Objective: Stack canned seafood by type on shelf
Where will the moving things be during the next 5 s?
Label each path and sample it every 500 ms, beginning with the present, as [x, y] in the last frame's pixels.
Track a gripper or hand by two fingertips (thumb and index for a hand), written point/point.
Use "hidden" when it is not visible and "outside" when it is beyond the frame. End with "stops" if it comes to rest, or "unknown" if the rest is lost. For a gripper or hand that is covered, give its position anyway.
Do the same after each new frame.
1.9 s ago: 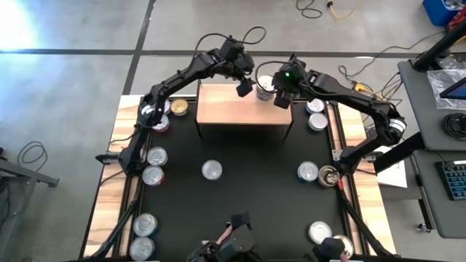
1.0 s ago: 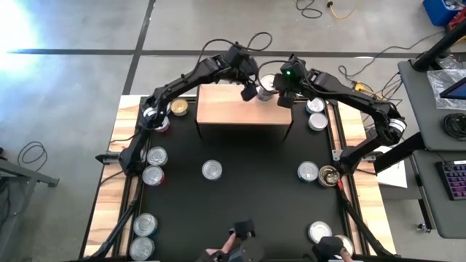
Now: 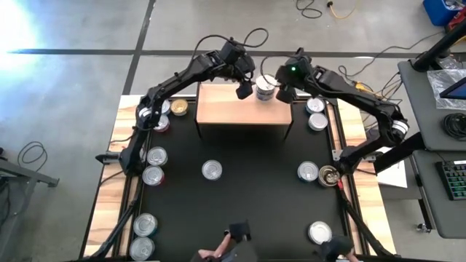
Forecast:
silver can with pale lid: [266, 85] [265, 84] [266, 83] [271, 82] [271, 82] [275, 84] [279, 82] stops
can with dark label: [264, 92] [264, 92] [265, 91] [269, 90] [270, 90] [273, 91] [277, 90] stops
left gripper: [256, 84]/[253, 73] [254, 67]/[248, 52] [247, 68]/[241, 52] [237, 64]/[231, 48] [228, 64]/[221, 48] [228, 67]/[222, 51] [234, 75]/[228, 58] [232, 83]/[227, 65] [228, 90]/[223, 72] [222, 103]/[216, 86] [213, 138]/[210, 120]
right gripper: [272, 88]/[275, 74] [266, 89]/[267, 74] [265, 90]/[265, 76] [270, 88]/[272, 73] [271, 89]/[272, 74] [273, 91]/[275, 76] [277, 89]/[279, 74] [277, 89]/[279, 74] [276, 87]/[277, 73] [271, 99]/[269, 85] [260, 145]/[258, 131]
hand on the left: [199, 252]/[229, 234] [191, 259]/[220, 244] [195, 261]/[209, 247] outside outside outside outside outside outside outside outside

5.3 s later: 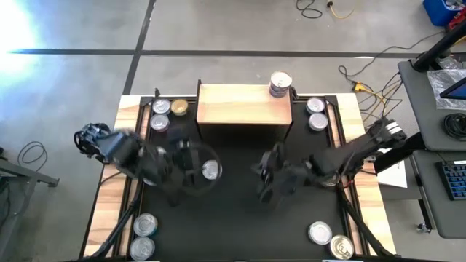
silver pull-tab can: [212, 170] [212, 170] [212, 170] [212, 170] [212, 170] [214, 171] [215, 188] [217, 206] [218, 209] [218, 209] [219, 205]
left gripper: [204, 168]/[202, 150] [199, 164]/[196, 147] [194, 161]/[190, 145] [191, 177]/[189, 162] [197, 175]/[194, 161] [206, 178]/[205, 162] [213, 184]/[211, 170] [205, 192]/[204, 178] [191, 212]/[192, 198] [204, 225]/[202, 213] [214, 219]/[208, 205]
right gripper: [253, 183]/[252, 167] [249, 187]/[249, 172] [245, 191]/[247, 177] [245, 195]/[247, 180] [228, 193]/[232, 178] [220, 184]/[222, 168] [217, 191]/[218, 175] [226, 200]/[228, 184] [227, 205]/[230, 189] stops

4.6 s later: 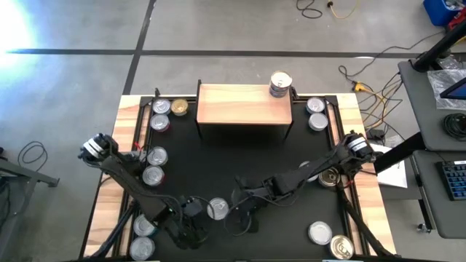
silver pull-tab can: [218, 209] [220, 204] [222, 199] [221, 201] [218, 205] [213, 213] [216, 204] [216, 204] [217, 203] stops
left gripper: [208, 228]/[205, 215] [216, 217]/[209, 203] [225, 206]/[214, 190] [218, 213]/[209, 198] [219, 211]/[213, 196] [228, 203]/[224, 188] [208, 196]/[207, 180] [206, 215]/[205, 199] [212, 214]/[209, 197] [215, 214]/[211, 197] [210, 215]/[207, 199]
right gripper: [229, 207]/[232, 191] [226, 208]/[230, 191] [224, 209]/[227, 191] [225, 208]/[228, 191] [218, 211]/[219, 195] [215, 217]/[215, 202] [215, 212]/[215, 195] [215, 212]/[215, 195] [216, 211]/[216, 194] stops

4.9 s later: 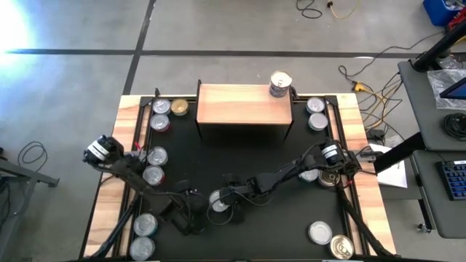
silver pull-tab can: [219, 201] [220, 200] [219, 199] [220, 184] [227, 155] [230, 135] [232, 127] [236, 127] [240, 124] [244, 115] [245, 111]
left gripper: [208, 216]/[205, 200] [216, 211]/[212, 193] [219, 208]/[214, 192] [209, 199]/[207, 182] [191, 181]/[190, 164] [184, 162]/[182, 146] [186, 147]/[183, 133] [195, 137]/[192, 124] [207, 130]/[204, 117] [224, 126]/[220, 113] [236, 116]/[234, 103]
right gripper: [218, 209]/[218, 192] [219, 208]/[218, 191] [219, 207]/[218, 190] [220, 193]/[221, 176] [226, 164]/[228, 147] [228, 145]/[230, 127] [230, 136]/[232, 118] [233, 136]/[236, 118] [237, 133]/[240, 116] [241, 124]/[244, 107] [242, 120]/[245, 103]

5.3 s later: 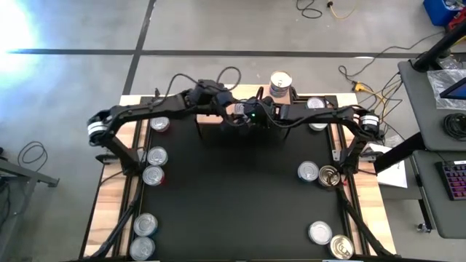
silver pull-tab can: [244, 111] [241, 111] [234, 109] [234, 108] [219, 91] [210, 88] stops
left gripper: [242, 115]/[242, 102] [239, 114]/[240, 103] [234, 115]/[236, 102] [232, 114]/[236, 103] [220, 98]/[223, 86] [211, 95]/[213, 83] [206, 95]/[208, 84] [205, 92]/[206, 84] [216, 112]/[217, 109] [211, 158]/[210, 154] [180, 197]/[179, 187]
right gripper: [241, 120]/[244, 103] [239, 120]/[242, 103] [233, 118]/[236, 101] [235, 117]/[238, 100] [230, 109]/[239, 92] [233, 99]/[247, 78] [241, 95]/[254, 78] [274, 98]/[281, 82] [287, 126]/[289, 109] [278, 173]/[280, 156] [258, 211]/[262, 194]

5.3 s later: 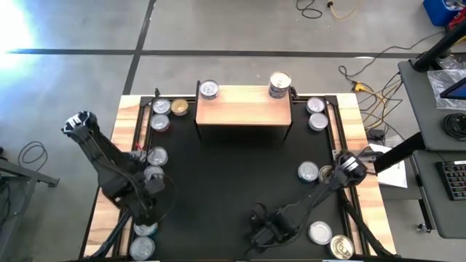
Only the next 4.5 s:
silver can with teal label: [142, 249] hidden hidden hidden [211, 221] [210, 221] [211, 221] [214, 207] [214, 200] [213, 194]
left gripper: [162, 221]/[160, 207] [152, 255]/[149, 240] [161, 257]/[157, 242] [190, 243]/[182, 228] [218, 229]/[205, 213] [211, 231]/[199, 217] [216, 230]/[205, 213] [220, 214]/[210, 199] [225, 193]/[219, 178] [231, 173]/[227, 158]
right gripper: [246, 234]/[252, 217] [237, 222]/[245, 211] [248, 237]/[254, 221] [253, 241]/[258, 224] [258, 232]/[262, 215] [263, 227]/[267, 210] [261, 223]/[267, 206] [258, 218]/[264, 202] [276, 203]/[281, 186] [295, 188]/[299, 171]

